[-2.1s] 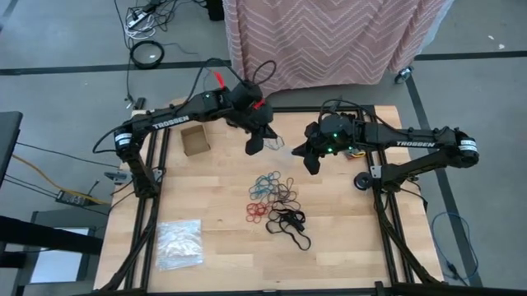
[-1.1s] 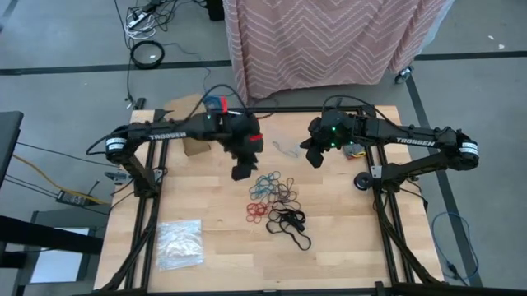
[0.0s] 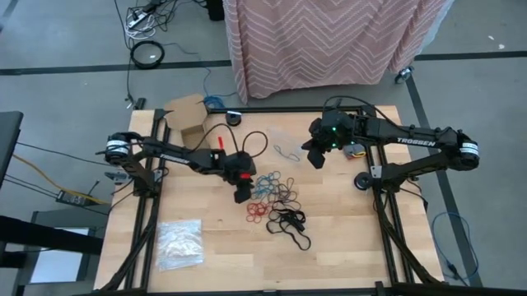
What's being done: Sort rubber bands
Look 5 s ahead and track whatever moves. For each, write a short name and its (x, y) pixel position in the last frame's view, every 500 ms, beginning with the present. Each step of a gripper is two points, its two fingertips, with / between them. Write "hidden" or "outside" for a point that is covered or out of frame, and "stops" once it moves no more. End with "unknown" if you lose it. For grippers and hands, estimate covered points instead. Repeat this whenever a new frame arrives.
clear plastic bag: (286, 146) (285, 146) (285, 146) (285, 145) (285, 143) (285, 143) (286, 143) (287, 143) (287, 145) (288, 154) (286, 157)
blue rubber band: (263, 187) (263, 187) (263, 187) (263, 187) (263, 187) (263, 185) (264, 184) (265, 184) (268, 173) (273, 150) (278, 146)
robot's left gripper: (253, 182)/(254, 187) (251, 186)/(252, 188) (258, 176)/(258, 176) (259, 178)/(260, 181) (256, 180)/(260, 187) (265, 169)/(265, 169) (259, 170)/(260, 172) (261, 177)/(264, 186) (262, 171)/(262, 171) (276, 134)/(276, 134) (281, 125)/(281, 125)

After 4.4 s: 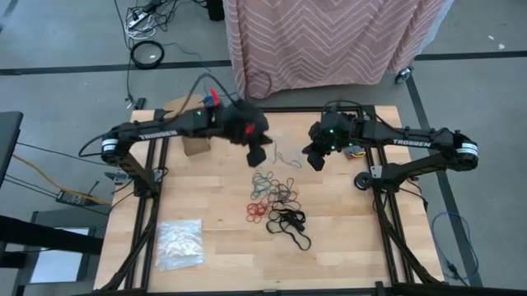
clear plastic bag: (288, 153) (286, 156) (284, 160) (284, 160) (284, 160) (282, 161) (280, 160) (278, 156) (278, 153) (278, 150) (278, 148)
blue rubber band: (289, 160) (286, 163) (283, 165) (282, 165) (282, 165) (280, 166) (278, 165) (277, 161) (276, 158) (276, 155) (276, 153)
blue rubber band: (273, 151) (277, 147) (282, 143) (285, 143) (286, 143) (284, 141) (282, 140) (278, 139) (279, 139) stops
robot's left gripper: (272, 141)/(272, 141) (280, 125)/(280, 125) (284, 131)/(284, 131) (286, 133)/(286, 133) (289, 134)/(289, 134) (284, 131)/(284, 131) (279, 121)/(279, 121) (278, 128)/(278, 128) (281, 129)/(281, 129) (283, 125)/(283, 125) (275, 133)/(275, 133)
robot's right gripper: (303, 152)/(303, 152) (298, 155)/(298, 155) (298, 157)/(298, 157) (298, 157)/(298, 157) (298, 157)/(298, 157) (297, 158)/(297, 158) (296, 157)/(296, 157) (293, 154)/(293, 154) (292, 148)/(292, 148) stops

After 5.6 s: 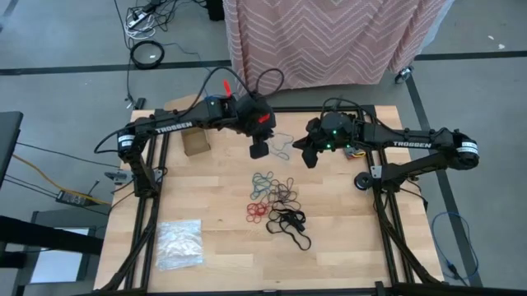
clear plastic bag: (279, 148) (288, 151) (296, 154) (304, 155) (310, 141) (312, 130) (304, 130) (314, 128) (301, 138) (291, 145) (282, 150)
blue rubber band: (278, 153) (285, 156) (293, 159) (303, 160) (310, 144) (311, 132) (300, 137) (313, 134) (299, 144) (289, 150) (281, 155)
blue rubber band: (282, 141) (290, 143) (299, 144) (308, 146) (312, 137) (313, 127) (308, 127) (317, 126) (303, 137) (294, 143) (285, 148)
robot's left gripper: (272, 132)/(273, 136) (272, 132)/(273, 138) (271, 137)/(272, 142) (271, 136)/(272, 142) (272, 136)/(273, 142) (272, 136)/(273, 142) (271, 133)/(272, 139) (279, 126)/(281, 132) (283, 120)/(283, 124) (284, 129)/(284, 133) (283, 141)/(283, 143)
robot's right gripper: (294, 145)/(294, 145) (306, 148)/(306, 148) (315, 151)/(315, 151) (320, 150)/(320, 150) (326, 139)/(326, 139) (334, 125)/(334, 125) (329, 121)/(329, 121) (321, 134)/(321, 134) (315, 141)/(315, 141) (304, 147)/(304, 147) (300, 147)/(300, 147)

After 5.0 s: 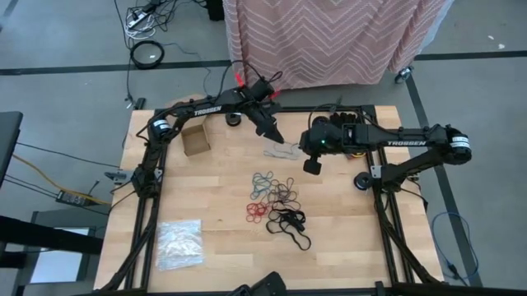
clear plastic bag: (282, 150) (283, 148) (282, 148) (284, 143) (286, 138) (287, 134) (287, 132) (286, 131) (284, 138) (282, 141) (281, 143)
blue rubber band: (281, 155) (281, 153) (281, 152) (284, 148) (286, 145) (287, 142) (286, 139) (285, 138) (283, 146) (281, 149) (279, 150)
blue rubber band: (285, 148) (286, 147) (285, 148) (287, 145) (288, 142) (289, 139) (288, 138) (287, 136) (285, 144) (282, 148) (281, 150)
blue rubber band: (262, 183) (262, 183) (262, 183) (262, 183) (262, 183) (262, 183) (262, 183) (263, 177) (277, 146) (280, 133) (280, 127)
robot's left gripper: (283, 141)/(283, 143) (289, 136)/(288, 136) (292, 140)/(292, 140) (280, 132)/(280, 132) (261, 166)/(261, 166) (257, 175)/(257, 177) (259, 178)/(259, 184) (258, 176)/(258, 176) (273, 136)/(273, 136) (284, 112)/(284, 112) (283, 117)/(283, 117)
robot's right gripper: (300, 147)/(300, 147) (300, 147)/(300, 147) (300, 146)/(300, 146) (303, 143)/(303, 143) (302, 134)/(302, 134) (303, 132)/(303, 132) (303, 131)/(303, 131) (303, 130)/(303, 130) (300, 136)/(300, 136) (297, 142)/(297, 142) (297, 142)/(297, 142)

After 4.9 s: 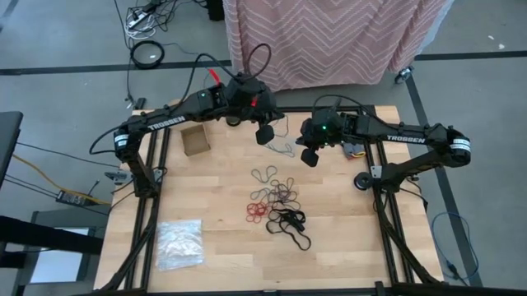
blue rubber band: (279, 150) (279, 150) (275, 149) (275, 147) (275, 145) (276, 142) (275, 147) (277, 149) (283, 156) stops
blue rubber band: (281, 150) (281, 150) (277, 149) (276, 147) (276, 145) (277, 142) (276, 146) (279, 149) (284, 156) stops
blue rubber band: (280, 127) (282, 129) (280, 125) (278, 125) (277, 126) (275, 124) (277, 127) (277, 131) (276, 138) (276, 142) (278, 137)
robot's left gripper: (283, 116)/(283, 116) (282, 117)/(282, 117) (279, 105)/(279, 105) (280, 107)/(280, 107) (277, 110)/(277, 110) (268, 112)/(268, 112) (273, 120)/(273, 120) (275, 124)/(275, 124) (272, 132)/(272, 132) (269, 134)/(269, 134) (270, 140)/(270, 140)
robot's right gripper: (297, 142)/(297, 142) (296, 141)/(296, 141) (295, 141)/(295, 141) (290, 138)/(290, 138) (291, 136)/(291, 136) (293, 131)/(293, 131) (291, 133)/(291, 133) (290, 135)/(290, 135) (289, 138)/(289, 138) (290, 145)/(290, 145) (292, 144)/(292, 144)

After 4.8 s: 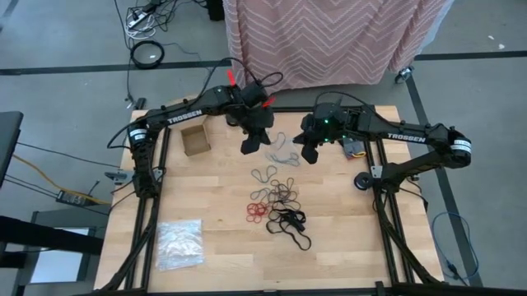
clear plastic bag: (284, 151) (286, 146) (284, 143) (281, 140) (282, 138) (280, 139) (285, 146) (284, 151) (280, 153) (279, 153) (284, 150)
blue rubber band: (284, 160) (285, 153) (283, 149) (280, 146) (281, 143) (279, 146) (286, 152) (284, 158) (280, 161) (279, 160) (284, 158)
blue rubber band: (286, 160) (286, 153) (284, 149) (281, 146) (281, 143) (280, 146) (287, 152) (285, 158) (281, 160) (280, 160) (285, 158)
blue rubber band: (278, 141) (280, 131) (281, 124) (282, 123) (282, 125) (280, 129) (282, 135) (280, 140) (272, 151) (264, 161) (262, 164)
robot's left gripper: (269, 144)/(269, 144) (276, 133)/(276, 133) (277, 119)/(277, 119) (281, 110)/(281, 110) (281, 114)/(281, 114) (276, 121)/(276, 121) (274, 133)/(274, 133) (275, 136)/(275, 136) (279, 152)/(279, 152) (271, 136)/(270, 143) (257, 128)/(257, 134)

